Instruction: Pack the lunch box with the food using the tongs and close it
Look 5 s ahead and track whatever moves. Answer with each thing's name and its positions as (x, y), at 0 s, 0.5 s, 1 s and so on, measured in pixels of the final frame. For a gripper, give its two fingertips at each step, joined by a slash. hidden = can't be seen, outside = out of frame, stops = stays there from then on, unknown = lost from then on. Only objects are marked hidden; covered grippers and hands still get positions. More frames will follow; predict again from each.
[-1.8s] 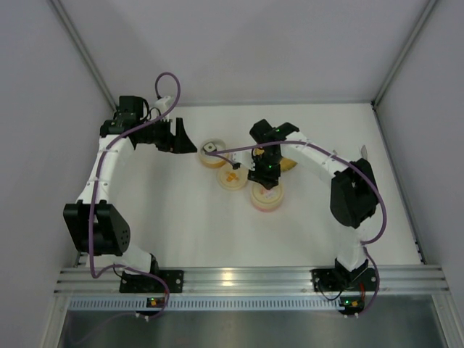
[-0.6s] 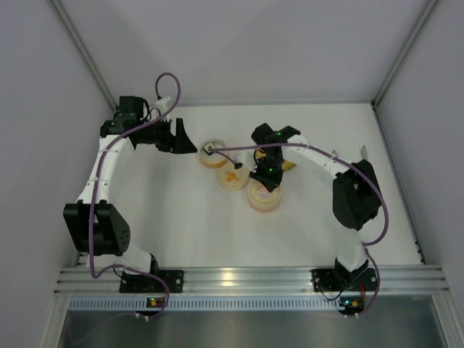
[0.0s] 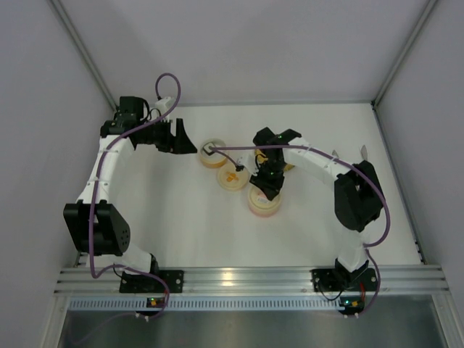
robot's left gripper: (184, 147)/(197, 150) (184, 147)/(197, 150) (183, 147)/(197, 150) (184, 147)/(197, 150) (180, 151)/(193, 152) (180, 150)/(193, 152) (176, 150)/(192, 152) (197, 154)/(220, 159) (210, 174)/(233, 176) (223, 176)/(242, 176) (230, 174)/(241, 173)
robot's right gripper: (270, 200)/(271, 196) (268, 202)/(271, 192) (264, 189)/(264, 188) (264, 199)/(264, 199) (263, 194)/(263, 194) (265, 190)/(265, 190) (263, 191)/(264, 187) (268, 165)/(276, 146) (288, 170)/(303, 155) (291, 174)/(308, 159) (295, 174)/(311, 160)

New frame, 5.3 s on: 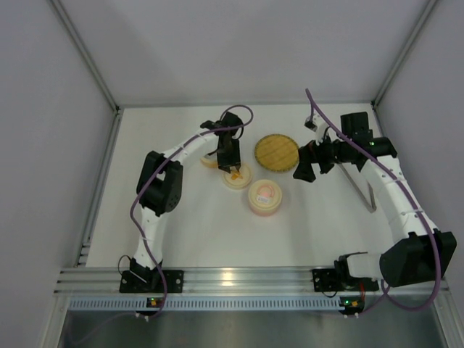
cream lid with orange handle: (236, 175) (238, 175) (226, 181) (215, 180) (211, 157) (210, 151) (213, 148) (214, 148) (214, 147) (213, 153) (210, 178)
yellow round container: (214, 154) (214, 154) (214, 154) (214, 154) (214, 154) (214, 154) (214, 154) (214, 153) (215, 152) (214, 157) (211, 182)
robot's left gripper: (230, 172)/(238, 171) (233, 171)/(238, 170) (225, 174)/(226, 174) (214, 185)/(215, 185) (208, 143)/(208, 143) (211, 139)/(211, 140) (212, 140)/(212, 140) (212, 138)/(214, 139) (212, 138)/(218, 140) (211, 147)/(212, 147) (207, 171)/(208, 172)
robot's right gripper: (294, 175)/(310, 161) (294, 176)/(309, 162) (294, 177)/(309, 163) (293, 177)/(308, 164) (293, 179)/(308, 165) (292, 184)/(307, 171) (292, 187)/(306, 175) stops

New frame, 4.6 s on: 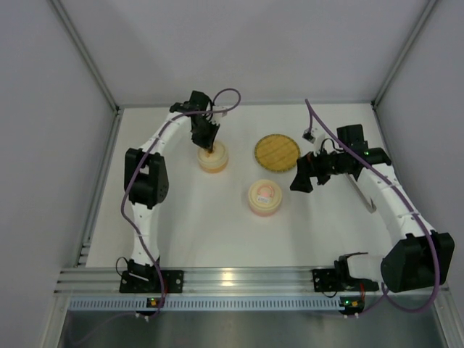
cream lid with orange handle: (212, 154) (209, 186) (207, 191) (205, 194) (204, 195) (204, 195) (206, 197) stops
yellow round container: (213, 159) (210, 190) (208, 195) (206, 198) (205, 199) (205, 199) (207, 201) stops
robot's left gripper: (210, 151)/(211, 152) (206, 182)/(207, 183) (203, 189)/(204, 190) (203, 187)/(204, 188) (202, 192)/(203, 193) (202, 192)/(203, 193) (204, 194)/(205, 195) (206, 193)/(218, 206) (205, 192)/(216, 203) stops

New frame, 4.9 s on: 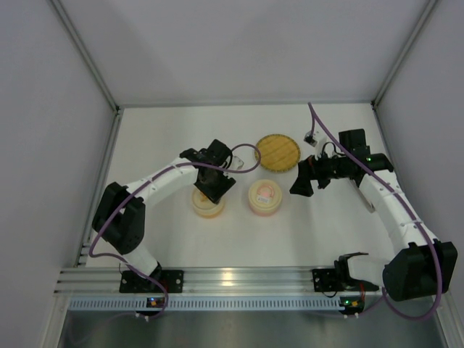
robot's left gripper: (207, 193)/(217, 202) (207, 192)/(218, 203) (207, 193)/(218, 204) (207, 192)/(219, 202) (204, 185)/(219, 198) (195, 181)/(195, 182) (205, 196)/(205, 196) (212, 203)/(212, 203) (207, 173)/(225, 190) (159, 172)/(182, 176) (143, 185)/(165, 185)
robot's right gripper: (290, 190)/(305, 178) (290, 190)/(305, 178) (291, 190)/(305, 178) (291, 190)/(305, 178) (290, 190)/(305, 178) (290, 190)/(304, 178) (291, 189)/(306, 178) (297, 185)/(313, 175) (298, 182)/(313, 171) (309, 180)/(330, 172) (318, 189)/(342, 182)

